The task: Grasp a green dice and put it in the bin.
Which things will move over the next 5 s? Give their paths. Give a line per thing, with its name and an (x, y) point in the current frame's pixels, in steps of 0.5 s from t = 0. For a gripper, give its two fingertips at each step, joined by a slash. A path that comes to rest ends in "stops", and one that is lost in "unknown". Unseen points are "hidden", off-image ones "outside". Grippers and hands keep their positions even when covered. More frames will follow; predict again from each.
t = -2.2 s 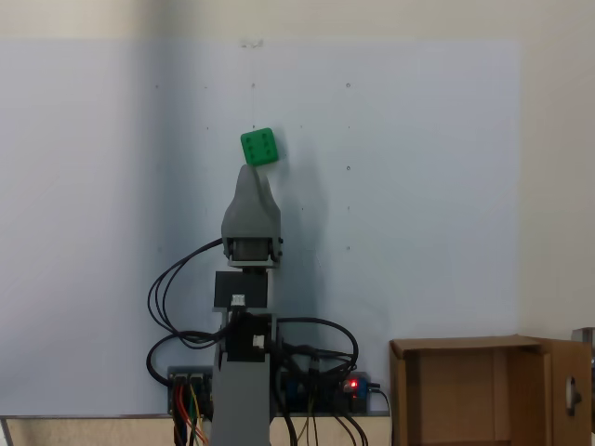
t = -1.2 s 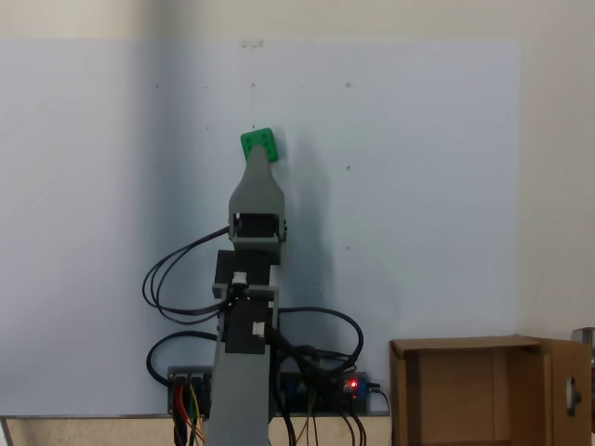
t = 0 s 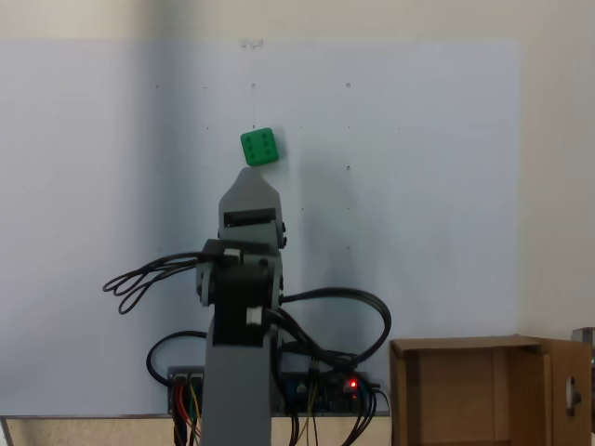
gripper: (250, 169)/(252, 176) (218, 151)/(227, 175) (217, 126)/(234, 171) (236, 104)/(249, 164) (242, 100)/(253, 163) (246, 105)/(255, 166) (252, 107)/(259, 168) (258, 108)/(262, 169) (258, 125)/(262, 165) (262, 133)/(264, 166) (261, 141)/(263, 176)

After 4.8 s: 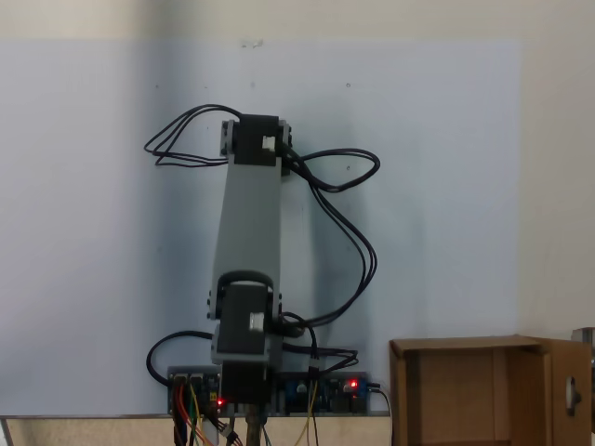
green dice: hidden hidden hidden (457, 361) (469, 399) (472, 383) hidden (466, 380) stops
gripper: (265, 135)/(267, 168) (256, 151)/(258, 188) (315, 177)/(306, 210) (433, 311)/(401, 322) (489, 405)/(450, 397) (509, 405)/(450, 390) (548, 368)/(497, 372) (425, 157)/(410, 171) (285, 65)/(283, 76) (279, 72)/(278, 82) (261, 85)/(261, 92)

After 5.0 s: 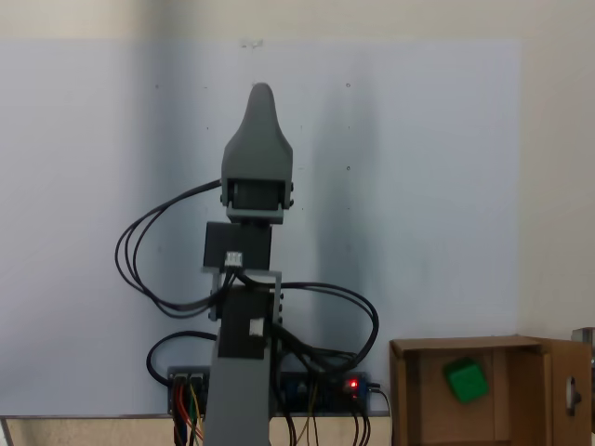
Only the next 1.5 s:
gripper: (261, 85)/(261, 92) (253, 104)/(254, 111) (255, 144)/(257, 150) (256, 164)/(260, 170)

